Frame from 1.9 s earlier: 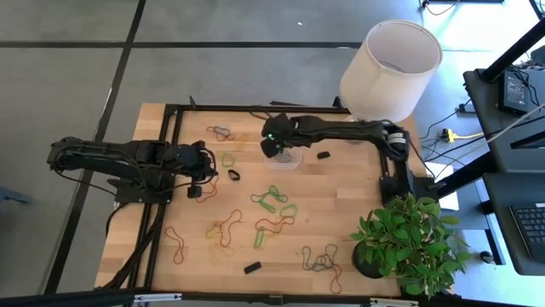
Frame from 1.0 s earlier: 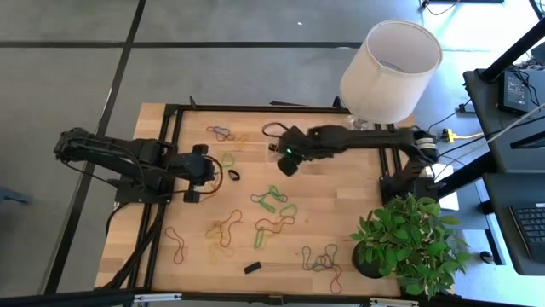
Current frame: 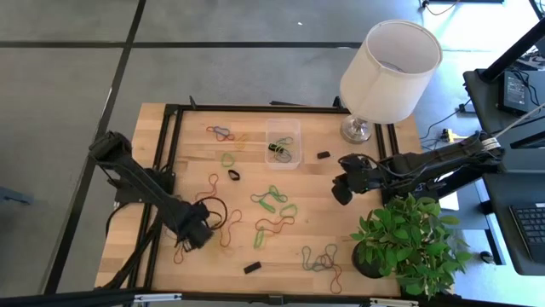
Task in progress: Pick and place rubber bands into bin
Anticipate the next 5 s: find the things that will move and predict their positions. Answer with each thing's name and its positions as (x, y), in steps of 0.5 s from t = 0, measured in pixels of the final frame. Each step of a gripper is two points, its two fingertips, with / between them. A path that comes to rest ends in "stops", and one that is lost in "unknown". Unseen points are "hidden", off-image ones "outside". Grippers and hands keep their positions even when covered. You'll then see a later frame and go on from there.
red rubber band: (175, 245) hidden hidden hidden hidden hidden hidden hidden hidden (282, 141) (281, 141)
robot's left gripper: (182, 224)/(186, 232) (176, 242)/(184, 245) (180, 251)/(181, 252) (187, 232)/(187, 232) (220, 173)/(220, 173) (271, 127)/(271, 128) (283, 140)/(283, 140) (284, 143)/(284, 146) (284, 135)/(284, 141) (269, 135)/(269, 135) (235, 164)/(235, 164)
robot's right gripper: (333, 182)/(336, 180) (332, 183)/(334, 180) (331, 183)/(334, 179) (331, 183)/(333, 179) (326, 181)/(329, 178) (325, 179)/(328, 176) (325, 174)/(328, 172) stops

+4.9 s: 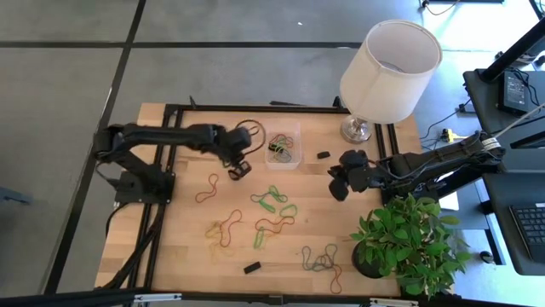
robot's left gripper: (241, 159)/(241, 159) (228, 169)/(228, 169) (218, 167)/(218, 167) (215, 166)/(215, 166) (215, 167)/(215, 167) (215, 167)/(215, 167) (215, 167)/(215, 168) (215, 167)/(215, 168) (215, 169)/(215, 169) (215, 169)/(215, 169) (214, 164)/(215, 164)
robot's right gripper: (328, 173)/(330, 169) (317, 189)/(317, 189) (301, 220)/(301, 219) (307, 246)/(303, 241) (306, 251)/(302, 246) (308, 254)/(305, 251) (303, 249)/(303, 249) (289, 234)/(289, 234) (273, 217)/(273, 217) (265, 177)/(265, 177) (257, 123)/(257, 123)

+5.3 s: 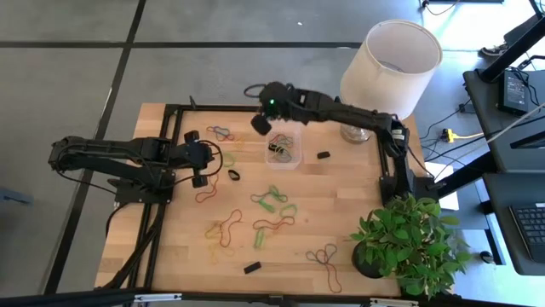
grey rubber band: hidden (285, 130) (288, 136) (288, 136) hidden hidden hidden hidden hidden (284, 142) (284, 142)
robot's left gripper: (214, 159)/(214, 159) (213, 155)/(213, 155) (212, 153)/(213, 153) (212, 150)/(212, 150) (212, 152)/(212, 152) (213, 153)/(213, 153) (214, 157)/(214, 157) (214, 161)/(214, 161) (215, 171)/(215, 171) (217, 176)/(217, 176) (216, 179)/(217, 181)
robot's right gripper: (264, 106)/(264, 106) (278, 106)/(278, 106) (296, 110)/(296, 110) (292, 107)/(292, 107) (289, 122)/(289, 122) (287, 125)/(287, 125) (289, 130)/(291, 128) (289, 133)/(292, 130) (294, 165)/(294, 165) (324, 198)/(324, 198) (332, 201)/(332, 201)

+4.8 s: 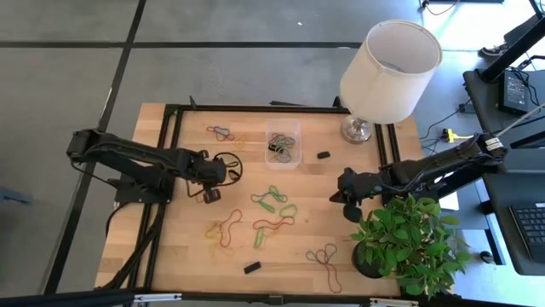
robot's left gripper: (217, 180)/(217, 180) (210, 180)/(216, 182) (210, 186)/(216, 188) (217, 186)/(217, 186) (241, 164)/(241, 164) (276, 133)/(276, 133) (286, 151)/(286, 151) (279, 159)/(279, 160) (280, 152)/(281, 158) (282, 159)/(282, 159) (269, 176)/(269, 176)
robot's right gripper: (330, 201)/(330, 201) (332, 201)/(332, 201) (332, 201)/(332, 201) (332, 201)/(332, 200) (330, 197)/(330, 197) (330, 197)/(330, 197) (329, 195)/(330, 195) (329, 192)/(329, 192) (329, 192)/(329, 192) (325, 192)/(325, 191) (308, 195)/(308, 195)

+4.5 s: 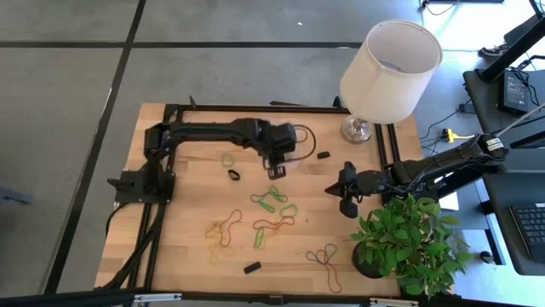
robot's left gripper: (282, 159)/(282, 159) (269, 176)/(269, 176) (237, 182)/(237, 182) (228, 186)/(228, 186) (228, 186)/(228, 186) (231, 184)/(231, 184) (232, 179)/(232, 179) (232, 175)/(232, 175) (231, 176)/(231, 176) (231, 177)/(231, 178) (231, 182)/(231, 182)
robot's right gripper: (325, 192)/(325, 191) (308, 195)/(308, 195) (298, 201)/(300, 198) (294, 209)/(298, 204) (296, 207)/(297, 206) (285, 182)/(285, 182) (282, 141)/(282, 141) (290, 149)/(290, 149) (290, 152)/(293, 148) (288, 151)/(292, 147) (289, 170)/(292, 165)

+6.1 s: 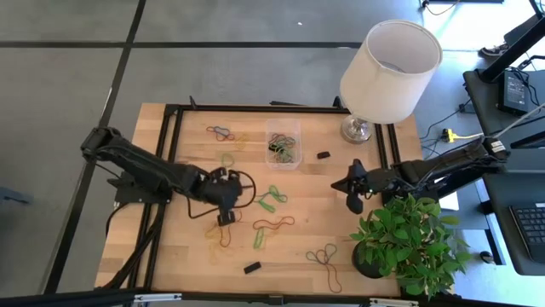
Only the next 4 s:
robot's left gripper: (237, 200)/(237, 200) (222, 215)/(223, 221) (218, 218)/(218, 224) (219, 228)/(219, 228) (239, 205)/(239, 205) (275, 151)/(275, 152) (290, 126)/(290, 126) (292, 127)/(292, 127) (285, 130)/(285, 132)
robot's right gripper: (331, 187)/(331, 186) (332, 187)/(332, 187) (332, 187)/(332, 187) (332, 187)/(332, 187) (332, 187)/(332, 187) (332, 187)/(332, 187) (332, 187)/(332, 186) (331, 181)/(332, 180) (331, 174)/(332, 173)

